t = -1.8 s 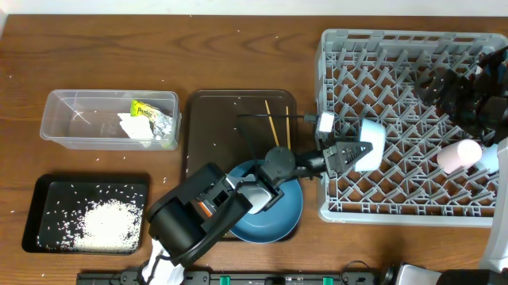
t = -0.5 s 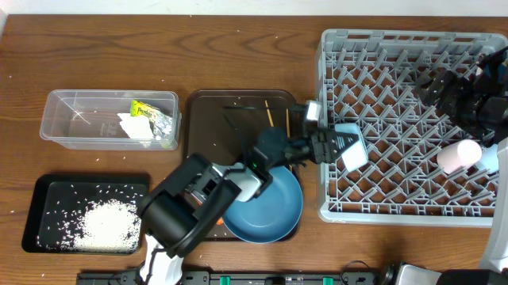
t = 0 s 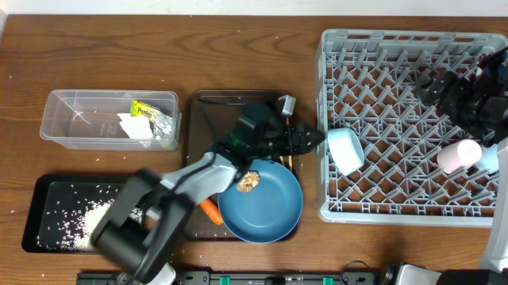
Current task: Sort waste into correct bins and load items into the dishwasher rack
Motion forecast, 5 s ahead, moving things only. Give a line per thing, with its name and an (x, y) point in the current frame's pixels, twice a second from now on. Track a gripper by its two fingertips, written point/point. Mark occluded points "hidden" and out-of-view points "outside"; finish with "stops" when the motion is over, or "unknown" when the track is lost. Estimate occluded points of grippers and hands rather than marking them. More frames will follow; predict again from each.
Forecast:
orange carrot: (206, 205) (206, 205) (206, 205) (206, 205) (205, 206) (193, 210) (142, 212) (119, 213) (116, 212) (113, 211) (112, 211)
left gripper: (325, 136)/(321, 141) (257, 165)/(256, 185) (229, 173)/(224, 196) (206, 183)/(209, 198) (212, 199)/(198, 213) (199, 204)/(186, 217) (144, 205)/(138, 220) (153, 208)/(148, 222) (211, 211)/(205, 224) (269, 214)/(263, 226) (291, 217)/(289, 227)

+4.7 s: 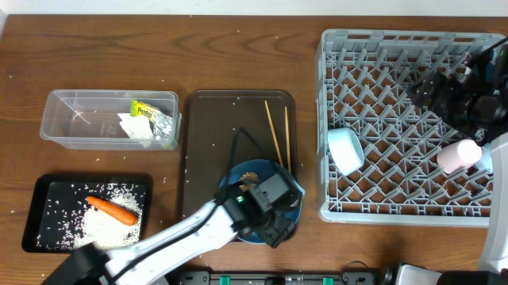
blue plate: (260, 201) (259, 201) (259, 202) (254, 196) (248, 188) (244, 180) (232, 152) (194, 127) (116, 151) (73, 168) (106, 147)
brown food scrap: (248, 181) (247, 182) (247, 183) (243, 178) (237, 173) (233, 165) (218, 144) (180, 132) (116, 170) (84, 196) (83, 219)
left gripper: (292, 215)/(286, 227) (290, 217)/(291, 227) (289, 219)/(295, 227) (284, 215)/(289, 222) (279, 209)/(283, 214) (275, 201)/(279, 205) (264, 171)/(268, 176) (219, 126)/(222, 127) (117, 126)/(116, 128) (69, 157)/(63, 167) (107, 141)/(103, 149)

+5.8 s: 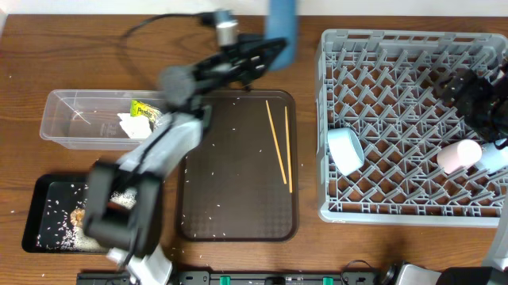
blue plate: (282, 27) (342, 48) (361, 59) (351, 61) (338, 66) (332, 68) stops
wooden chopstick: (276, 142) (276, 142) (276, 142) (276, 142) (276, 142) (276, 142) (276, 142) (276, 142) (276, 140) (275, 131) (274, 122)
left gripper: (287, 42)/(283, 46) (346, 55)/(342, 58) (367, 57)/(363, 61) (356, 54)/(352, 57) (348, 55)/(343, 60) (332, 56)/(328, 61) (305, 60)/(298, 61) (257, 83)/(241, 74) (222, 121)/(202, 129) (194, 135)/(178, 131) (167, 148)/(154, 134)
right gripper: (439, 94)/(448, 78) (447, 100)/(456, 84) (450, 103)/(459, 87) (450, 105)/(459, 89) (451, 107)/(460, 91) (451, 107)/(460, 91) (449, 107)/(457, 91) (419, 108)/(425, 92) (327, 113)/(329, 97) (303, 114)/(307, 104) (279, 115)/(284, 112)

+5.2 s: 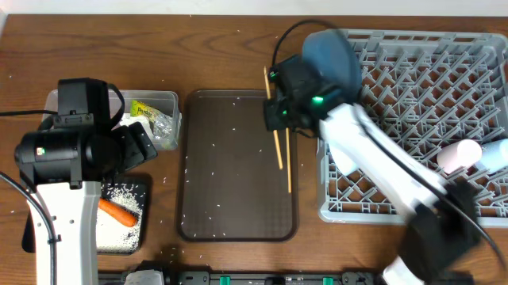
wooden chopstick: (273, 118) (392, 84) (396, 114) hidden hidden (387, 123) hidden hidden hidden (387, 123) (387, 123)
wooden chopstick: (288, 149) (288, 149) (288, 149) (288, 149) (290, 149) (292, 144) (291, 115) (313, 107) (350, 115) (387, 123) (387, 123)
right gripper: (270, 116)/(275, 115) (388, 89)/(394, 90) (391, 101)/(399, 102) (311, 111)/(323, 112) (290, 124)/(300, 125) (288, 131)/(295, 130) (287, 106)/(294, 105) (300, 98)/(302, 92) (321, 100)/(317, 86) (343, 101)/(332, 81) (320, 131)/(348, 107)

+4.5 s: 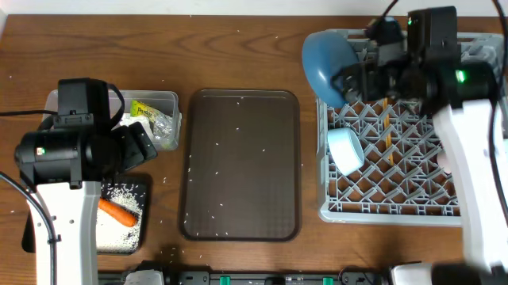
left gripper: (156, 154)/(144, 135) (156, 154)/(144, 135) (156, 154)/(144, 135) (156, 154)/(144, 135) (156, 154)/(144, 135) (156, 154)/(144, 135) (156, 154)/(144, 135) (145, 139)/(104, 136) (144, 140)/(85, 150) (160, 157)/(110, 165) (170, 155)/(123, 162)
right gripper: (343, 101)/(332, 81) (320, 131)/(348, 107) (338, 156)/(381, 139) (346, 181)/(396, 161) (338, 178)/(386, 158) (335, 177)/(382, 157) stops

